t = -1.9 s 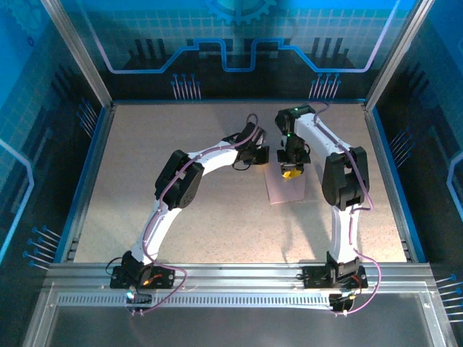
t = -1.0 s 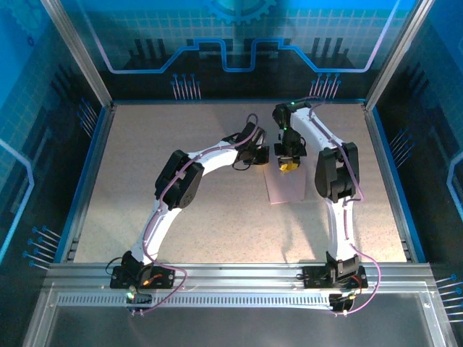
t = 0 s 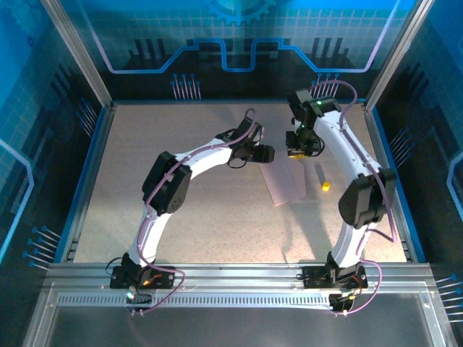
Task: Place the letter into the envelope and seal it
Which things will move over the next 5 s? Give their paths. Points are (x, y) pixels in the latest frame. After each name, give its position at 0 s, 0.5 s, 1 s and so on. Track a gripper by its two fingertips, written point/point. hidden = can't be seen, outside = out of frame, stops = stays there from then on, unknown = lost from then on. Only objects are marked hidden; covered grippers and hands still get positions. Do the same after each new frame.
yellow and white glue stick: (294, 153) (285, 147) (246, 136) (234, 140) (231, 143) (229, 145) (230, 147) (238, 157) (246, 167) (251, 171) (253, 171)
robot's left gripper: (256, 156)/(271, 157) (232, 146)/(254, 143) (222, 153)/(234, 138) (226, 148)/(233, 131) (232, 146)/(236, 134) (233, 141)/(235, 136) (235, 142)/(236, 137) (231, 145)/(235, 142) (246, 164)/(250, 162) (253, 172)/(258, 170) (255, 173)/(259, 171)
robot's right gripper: (294, 156)/(299, 156) (286, 151)/(291, 152) (249, 143)/(253, 144) (238, 145)/(242, 145) (233, 146)/(237, 147) (233, 148)/(237, 149) (234, 148)/(242, 149) (281, 142)/(283, 143) (301, 160)/(301, 160) (309, 164)/(310, 165) (310, 168)/(310, 168)

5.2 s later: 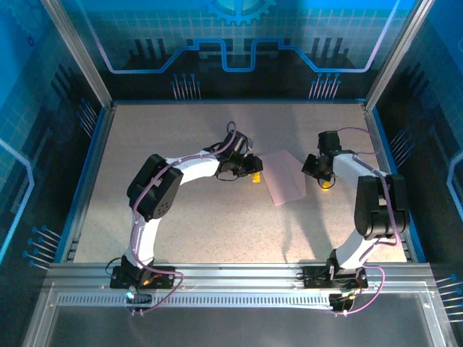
pink envelope: (281, 177) (281, 178) (279, 179) (277, 179) (275, 181) (273, 182) (270, 184) stops
robot's right gripper: (309, 171)/(310, 171) (308, 171)/(308, 171) (302, 168)/(302, 168) (290, 175)/(291, 175) (285, 182)/(285, 182) (282, 184)/(283, 184) (277, 185)/(277, 185) (274, 186)/(274, 186) (274, 184)/(275, 184) stops

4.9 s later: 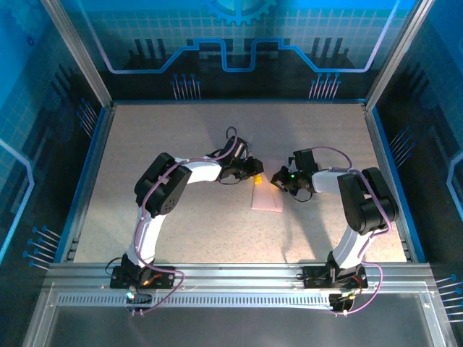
yellow and white glue stick: (257, 172) (257, 173) (256, 174) (256, 174) (256, 174) (256, 174) (256, 175) (257, 176) (257, 175) (257, 168) (252, 160)
robot's left gripper: (258, 173)/(262, 171) (257, 175)/(262, 173) (257, 175)/(262, 173) (257, 175)/(262, 173) (257, 175)/(262, 173) (257, 175)/(262, 173) (257, 175)/(262, 173) (258, 175)/(262, 174) (258, 177)/(262, 176) (258, 170)/(263, 168) (255, 162)/(259, 161)
robot's right gripper: (272, 183)/(272, 183) (275, 170)/(276, 170) (275, 173)/(275, 174) (276, 170)/(276, 171) (274, 181)/(275, 182) (274, 185)/(275, 185) (274, 186)/(274, 186) (274, 193)/(274, 193) (277, 190)/(278, 191) (277, 172)/(284, 176) (277, 156)/(294, 162)

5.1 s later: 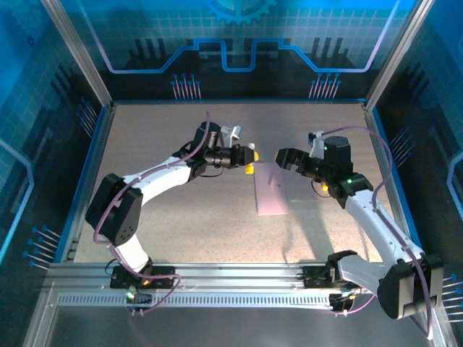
yellow and white glue stick: (250, 158) (249, 151) (247, 145) (247, 141) (246, 137) (245, 135) (245, 134) (243, 134) (242, 135) (242, 134) (237, 132)
robot's left gripper: (254, 159)/(257, 158) (254, 146)/(256, 145) (253, 144)/(255, 143) (251, 137)/(253, 136) (251, 136)/(253, 135) (252, 134)/(253, 133) (251, 133)/(253, 132) (251, 133)/(253, 131) (247, 134)/(250, 132) (248, 133)/(251, 131) (243, 130)/(245, 128)
robot's right gripper: (278, 155)/(296, 160) (275, 155)/(290, 159) (271, 156)/(282, 158) (252, 163)/(258, 162) (244, 154)/(247, 153) (243, 152)/(245, 152) (242, 150)/(244, 150) (243, 149)/(246, 148) (242, 149)/(247, 148) (242, 149)/(251, 148) (255, 143)/(261, 144)

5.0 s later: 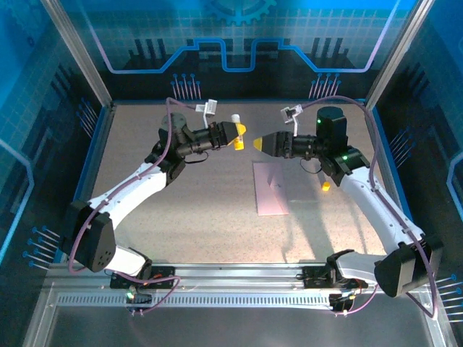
robot's left gripper: (244, 130)/(245, 129) (246, 129)/(247, 128) (247, 127)/(247, 126) (243, 126)/(245, 124) (230, 126)/(234, 123) (232, 127)/(235, 124) (238, 128)/(240, 125) (241, 128)/(243, 125) stops
robot's right gripper: (255, 143)/(261, 144) (242, 148)/(245, 149) (238, 146)/(239, 147) (235, 145)/(238, 145) (226, 143)/(230, 142) (227, 143)/(234, 141) (250, 133)/(260, 133) (255, 139)/(264, 141) (252, 142)/(261, 143) (244, 148)/(253, 148) (233, 150)/(241, 148)

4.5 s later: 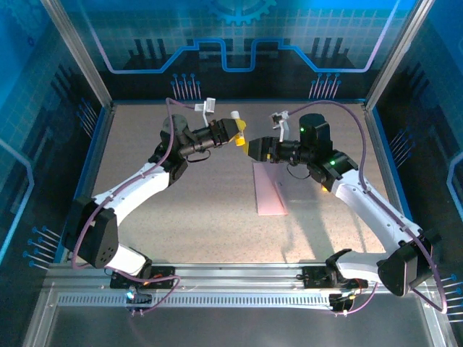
yellow and white glue stick: (237, 129) (236, 129) (235, 130) (235, 129) (236, 126) (235, 124) (235, 121) (234, 119) (240, 121) stops
robot's left gripper: (243, 126)/(245, 124) (241, 126)/(243, 124) (240, 127)/(242, 125) (240, 127)/(242, 125) (240, 125)/(242, 123) (243, 118)/(243, 117) (243, 114)/(241, 113) (244, 117)/(243, 116) (241, 114)/(242, 112) (244, 120)/(246, 118) (242, 117)/(243, 115)
robot's right gripper: (244, 148)/(253, 148) (233, 150)/(241, 148) (234, 148)/(244, 147) (235, 147)/(243, 145) (236, 143)/(239, 143) (238, 138)/(238, 138) (237, 134)/(236, 135) (245, 128)/(244, 130) (253, 134)/(262, 137) (246, 129)/(250, 132) (243, 131)/(246, 135)

